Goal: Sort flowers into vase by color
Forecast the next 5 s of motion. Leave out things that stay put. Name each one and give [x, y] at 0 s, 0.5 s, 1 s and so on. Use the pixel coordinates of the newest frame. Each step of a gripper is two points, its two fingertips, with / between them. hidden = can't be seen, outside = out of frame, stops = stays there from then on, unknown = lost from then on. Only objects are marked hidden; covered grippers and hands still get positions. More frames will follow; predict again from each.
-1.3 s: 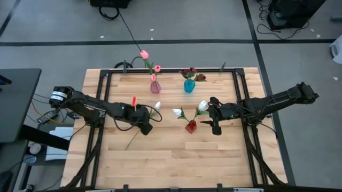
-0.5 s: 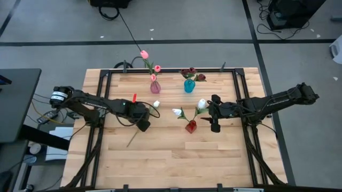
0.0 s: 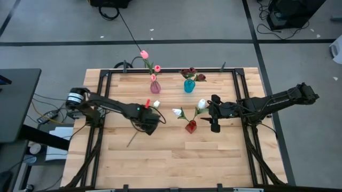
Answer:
white tulip: [145, 119] [146, 122] [147, 124] [149, 126] [160, 135] [173, 130] [186, 121] [195, 116] [198, 117] [197, 118] [191, 118]
white tulip: [182, 115] [182, 115] [182, 115] [182, 115] [182, 115] [183, 115] [184, 114] [185, 113] [186, 110] [185, 107] [184, 107]
white tulip: [199, 110] [201, 110] [203, 110] [205, 110] [206, 111] [207, 112] [208, 112] [208, 113] [208, 114] stops
robot's left gripper: [141, 121]/[144, 124] [143, 117]/[146, 119] [145, 118]/[147, 120] [148, 127]/[148, 127] [161, 138]/[161, 139] [174, 139]/[174, 139] [188, 121]/[188, 121] [200, 114]/[200, 114] [201, 114]/[201, 114] [197, 117]/[199, 121] [190, 115]/[192, 121]
robot's right gripper: [201, 118]/[201, 111] [201, 118]/[201, 111] [201, 119]/[201, 112] [204, 118]/[204, 111] [206, 115]/[206, 108] [210, 113]/[210, 105] [212, 114]/[212, 104] [214, 115]/[214, 103] [213, 115]/[213, 104] [214, 115]/[213, 104] [216, 114]/[216, 102]

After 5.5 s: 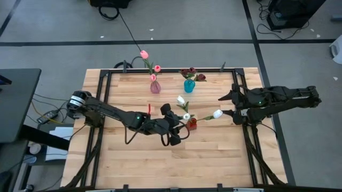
robot's left gripper: [184, 118]/[186, 124] [179, 120]/[180, 126] [160, 112]/[162, 118] [143, 109]/[144, 113] [142, 110]/[142, 115] [138, 111]/[138, 116] [132, 111]/[132, 117] [130, 117]/[129, 122] [133, 119]/[131, 125] stops
robot's right gripper: [219, 112]/[219, 100] [222, 110]/[222, 99] [222, 111]/[221, 100] [227, 106]/[226, 94] [228, 105]/[227, 94] [226, 102]/[227, 91] [228, 96]/[230, 87] [229, 100]/[229, 90] [224, 102]/[224, 93] stops

